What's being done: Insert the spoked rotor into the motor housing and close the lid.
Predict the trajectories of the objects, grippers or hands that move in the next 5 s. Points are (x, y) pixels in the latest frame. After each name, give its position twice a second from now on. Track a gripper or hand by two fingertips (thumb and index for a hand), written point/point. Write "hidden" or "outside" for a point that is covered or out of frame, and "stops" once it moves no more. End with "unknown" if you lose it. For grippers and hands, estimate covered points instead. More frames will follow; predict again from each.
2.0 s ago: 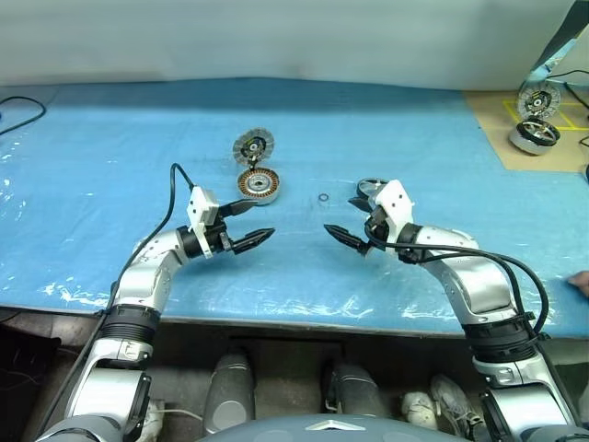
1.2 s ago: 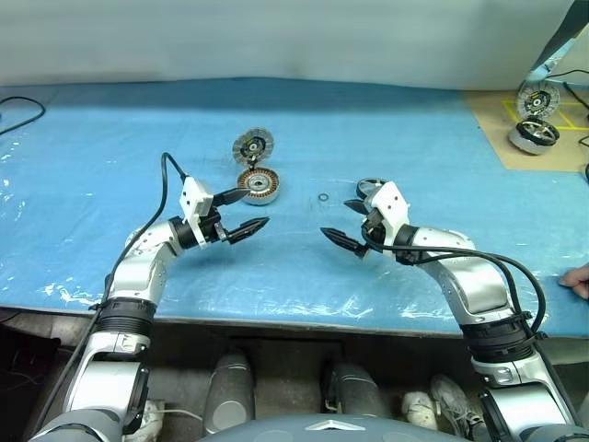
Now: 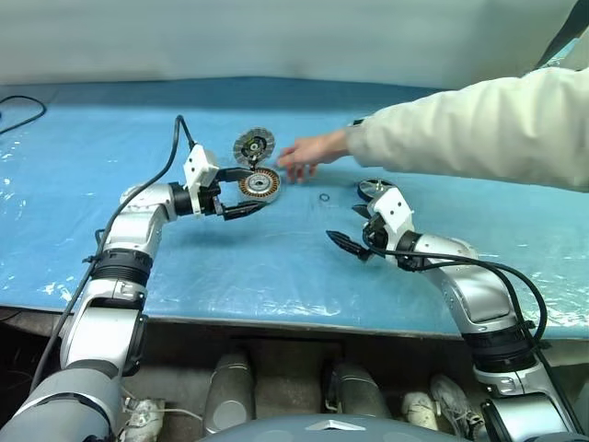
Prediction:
motor housing with copper coils: (259, 185) (286, 196) (295, 199) (294, 199) (291, 199) (291, 199) (289, 201) (286, 221) (282, 226) stops
round silver motor lid: (253, 146) (278, 156) (288, 158) (287, 158) (283, 158) (283, 158) (282, 162) (284, 179) (282, 182) stops
left gripper: (255, 172)/(268, 203) (247, 199)/(260, 229) (249, 195)/(263, 226) (247, 207)/(264, 236) (245, 218)/(264, 245) (246, 218)/(265, 245) (251, 218)/(271, 246) (256, 222)/(275, 250) (257, 223)/(275, 250) (257, 222)/(275, 250) (256, 216)/(273, 247)
right gripper: (352, 207)/(326, 231) (352, 207)/(326, 231) (345, 204)/(321, 230) (297, 188)/(277, 214) (297, 190)/(286, 219) (299, 194)/(289, 226) (295, 197)/(294, 218) (288, 217)/(283, 238) (280, 214)/(269, 245) (291, 199)/(279, 233) (332, 187)/(312, 204)
human hand: (277, 163)/(280, 153) (297, 183)/(289, 172) (502, 227)/(498, 220) outside outside outside outside outside outside outside outside

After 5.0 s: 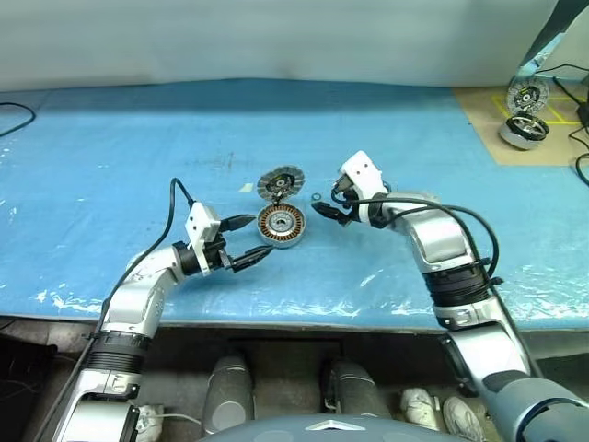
small dark ring washer: (317, 196) (317, 196) (317, 197) (317, 197) (318, 198) (314, 198) (315, 200) (312, 212) (291, 219) (284, 222) (283, 222)
left gripper: (256, 216)/(273, 247) (257, 213)/(274, 243) (256, 214)/(273, 245) (255, 216)/(272, 247) (257, 217)/(274, 248) (257, 215)/(275, 246) (257, 217)/(274, 248) (259, 217)/(276, 250) (257, 220)/(276, 253) (250, 227)/(271, 257) (249, 228)/(270, 259)
right gripper: (332, 187)/(312, 204) (325, 193)/(308, 206) (320, 193)/(308, 202) (318, 194)/(311, 200) (321, 196)/(315, 201) (317, 195)/(311, 201) (317, 198)/(312, 203) (314, 208)/(308, 213) (294, 214)/(289, 220) (285, 218)/(283, 225) (283, 218)/(280, 225)

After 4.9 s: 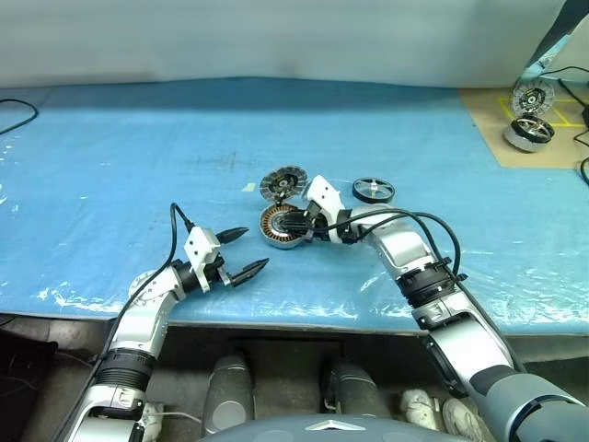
left gripper: (248, 228)/(270, 259) (250, 227)/(271, 258) (254, 223)/(275, 253) (251, 224)/(272, 254) (247, 231)/(267, 259) (247, 227)/(267, 257) (248, 222)/(268, 252) (254, 216)/(275, 247) (257, 213)/(279, 244) (250, 217)/(271, 247) (266, 209)/(287, 239)
right gripper: (283, 218)/(280, 225) (283, 218)/(281, 225) (284, 218)/(282, 225) (284, 216)/(281, 227) (284, 211)/(278, 231) (280, 207)/(272, 220) (278, 214)/(276, 222) (276, 220)/(277, 225) (285, 218)/(284, 223) (332, 190)/(327, 196) (357, 184)/(352, 189)

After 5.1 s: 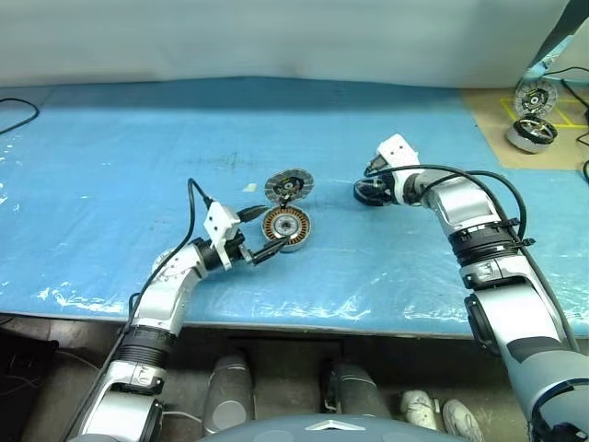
black-rimmed spoked rotor: (374, 192) (381, 197) (381, 201) (377, 207) (375, 206) (375, 204) (372, 205) (373, 206) (368, 207) (342, 209) (306, 207)
left gripper: (269, 207)/(290, 238) (280, 202)/(304, 232) (280, 207)/(302, 237) (271, 214)/(292, 244) (275, 204)/(296, 236) (275, 202)/(297, 233) (274, 204)/(296, 235) (274, 209)/(295, 240) (267, 213)/(287, 244) (259, 211)/(278, 242) (253, 220)/(271, 251)
right gripper: (362, 183)/(357, 188) (373, 192)/(368, 198) (373, 197)/(367, 203) (367, 200)/(362, 204) (367, 200)/(359, 206) (377, 171)/(351, 188) (377, 186)/(356, 207) (378, 199)/(360, 220) (372, 201)/(357, 223) (343, 200)/(331, 227) (309, 201)/(295, 224)

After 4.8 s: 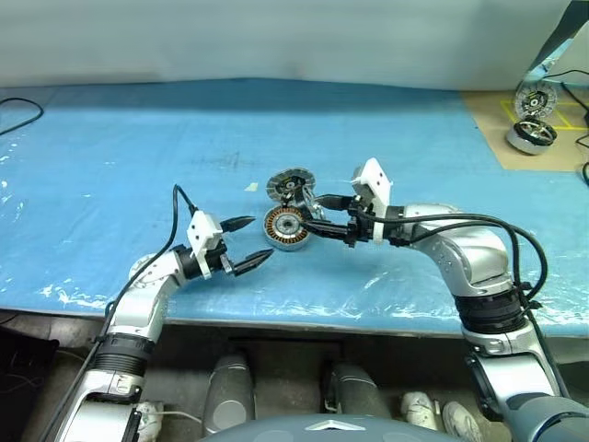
motor housing with copper coils: (287, 228) (287, 228) (287, 228) (286, 228) (285, 228) (286, 229) (287, 232) (290, 235) (293, 236) (297, 237) (299, 237)
round silver motor lid: (291, 185) (290, 185) (290, 185) (290, 185) (289, 185) (289, 187) (289, 191) (293, 193) (296, 193) (302, 201) (305, 221)
black-rimmed spoked rotor: (310, 205) (300, 209) (293, 213) (290, 218) (285, 224) (286, 225) (287, 229) (290, 232) (293, 233) (297, 233) (299, 234)
left gripper: (256, 218)/(274, 250) (248, 222)/(267, 253) (245, 225)/(264, 256) (247, 227)/(266, 257) (247, 226)/(266, 256) (248, 224)/(267, 255) (247, 223)/(267, 253) (228, 185)/(246, 203) (256, 156)/(265, 162) (293, 176)/(297, 179) (304, 214)/(306, 218)
right gripper: (314, 200)/(299, 223) (303, 202)/(289, 226) (296, 204)/(283, 230) (295, 206)/(282, 236) (297, 197)/(283, 225) (290, 212)/(285, 220) (289, 221)/(286, 225) (311, 215)/(308, 219) (327, 223)/(324, 228) (339, 232)/(336, 237) (350, 230)/(347, 234)

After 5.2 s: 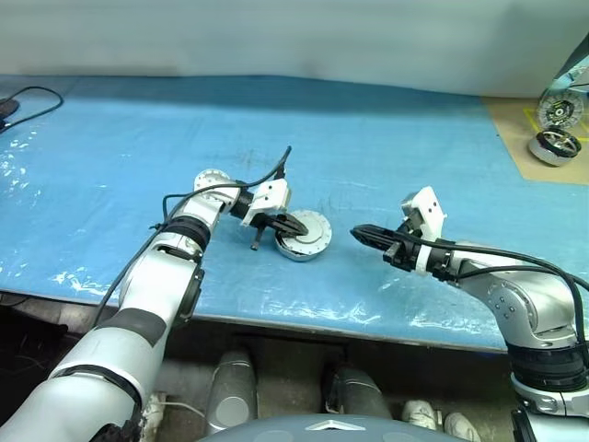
motor housing with copper coils: (299, 237) (295, 237) (293, 237) (291, 236) (284, 233) (281, 228) (277, 225) (274, 225) (272, 224) (265, 220) (258, 217)
round silver motor lid: (306, 231) (302, 230) (299, 229) (296, 229) (288, 227) (282, 222) (277, 220) (275, 220) (273, 219) (265, 215) (258, 212)
left gripper: (306, 228)/(307, 232) (309, 182)/(312, 186) (253, 242)/(256, 246) (248, 260)/(250, 263) (254, 255)/(257, 259) (255, 252)/(258, 256) (256, 253)/(259, 257) (253, 251)/(256, 254) (248, 251)/(251, 255) (248, 249)/(250, 251) (242, 243)/(245, 247)
right gripper: (353, 227)/(351, 232) (334, 212)/(322, 225) (308, 213)/(290, 239) (299, 213)/(286, 238) (294, 209)/(279, 232) (287, 203)/(271, 225) (272, 220)/(266, 224) (268, 221)/(263, 225) (265, 221)/(260, 224) (258, 215)/(253, 217) (250, 213)/(246, 215)

